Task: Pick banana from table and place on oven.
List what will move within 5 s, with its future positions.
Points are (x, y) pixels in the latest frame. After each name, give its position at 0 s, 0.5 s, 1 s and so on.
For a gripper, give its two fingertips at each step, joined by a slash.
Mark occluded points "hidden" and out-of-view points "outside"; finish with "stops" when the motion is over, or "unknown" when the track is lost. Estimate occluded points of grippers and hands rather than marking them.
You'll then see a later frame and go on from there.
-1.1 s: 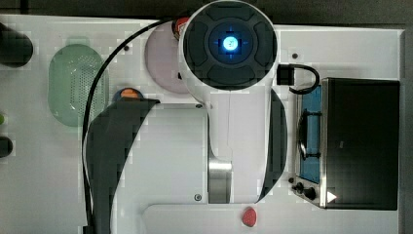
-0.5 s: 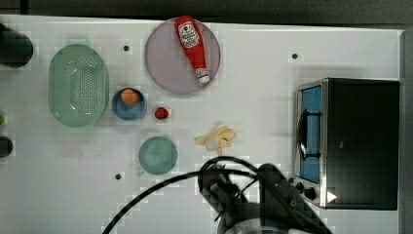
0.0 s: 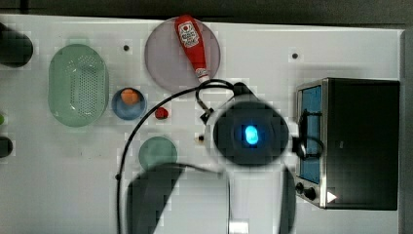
peeled yellow banana: (217, 139) hidden (217, 139) (217, 139) (217, 139) (221, 127) (229, 110) (282, 114) (346, 133) hidden hidden
gripper: (243, 159)/(216, 127) (235, 151)/(215, 127) (231, 145)/(212, 123) (224, 152)/(208, 134) (219, 149)/(212, 141) (222, 143)/(215, 135) (230, 122)/(220, 111) (292, 117)/(282, 102) (358, 147)/(351, 133) (375, 162)/(366, 149) (379, 153)/(357, 127)

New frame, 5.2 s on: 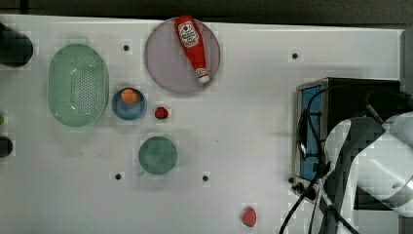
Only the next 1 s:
gripper: (381, 155)/(357, 128) (341, 147)/(308, 123) (215, 112)/(173, 82)

